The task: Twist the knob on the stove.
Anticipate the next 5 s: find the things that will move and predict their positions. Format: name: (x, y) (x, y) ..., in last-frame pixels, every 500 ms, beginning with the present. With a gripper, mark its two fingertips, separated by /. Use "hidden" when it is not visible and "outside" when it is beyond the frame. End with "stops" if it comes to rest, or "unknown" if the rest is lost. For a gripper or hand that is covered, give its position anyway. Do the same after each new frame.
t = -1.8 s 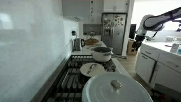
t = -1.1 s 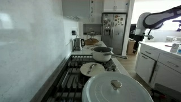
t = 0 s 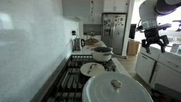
gripper: (148, 53)/(162, 53) (148, 53)/(163, 53) (148, 54)/(164, 54) (146, 56)/(164, 55) (136, 60)/(154, 59) (122, 65)/(138, 67) (115, 68)/(129, 70) (111, 70)/(124, 72) (109, 73)/(121, 75) (110, 75)/(120, 77) (111, 76)/(117, 77)

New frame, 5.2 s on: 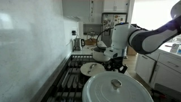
gripper: (110, 76)/(117, 77) (110, 77)/(117, 78) (113, 78)/(116, 78) (113, 77)/(116, 78) (117, 77)/(120, 79) (129, 88)/(132, 91) (129, 83)/(132, 86) (130, 77)/(133, 79) (127, 72)/(137, 74) (136, 85)/(163, 87) (133, 76)/(156, 76)

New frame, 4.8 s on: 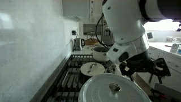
gripper: (133, 81)/(158, 82) (132, 69)/(154, 68) (125, 62)/(141, 62) (115, 58)/(128, 58) (115, 60)/(129, 61) (120, 66)/(135, 68) (120, 68)/(134, 73) (116, 68)/(129, 74) (112, 70)/(123, 77) (108, 71)/(119, 78) (107, 72)/(118, 79)

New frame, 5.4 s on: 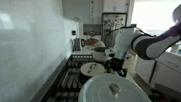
gripper: (108, 73)/(118, 80) (109, 75)/(116, 80) (113, 78)/(116, 79) (113, 78)/(115, 79) (114, 78)/(115, 80) (114, 78)/(115, 80) (117, 76)/(119, 83) (122, 66)/(126, 77) (123, 60)/(127, 70) (124, 53)/(126, 61) (125, 49)/(127, 56)

